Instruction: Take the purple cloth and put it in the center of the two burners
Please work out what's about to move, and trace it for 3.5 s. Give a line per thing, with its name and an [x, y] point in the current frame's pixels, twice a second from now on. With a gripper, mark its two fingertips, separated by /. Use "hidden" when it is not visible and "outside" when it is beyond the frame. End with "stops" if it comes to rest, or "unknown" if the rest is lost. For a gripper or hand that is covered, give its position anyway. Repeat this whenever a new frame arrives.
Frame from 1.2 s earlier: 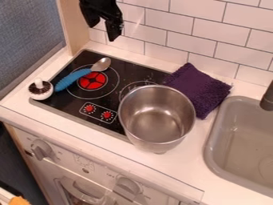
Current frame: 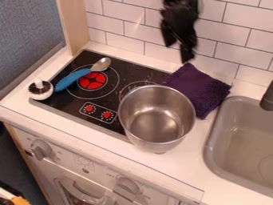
purple cloth: [197, 89] [197, 89] [195, 90] [182, 84] [160, 76] [141, 72] [133, 71] [130, 72]
black robot gripper: [168, 46]/[184, 62] [187, 72]/[204, 87] [187, 79]/[203, 96] [172, 75]/[188, 92] [150, 68]/[167, 83] [131, 63]/[147, 76] [122, 54]/[138, 68] [116, 37]/[131, 53]

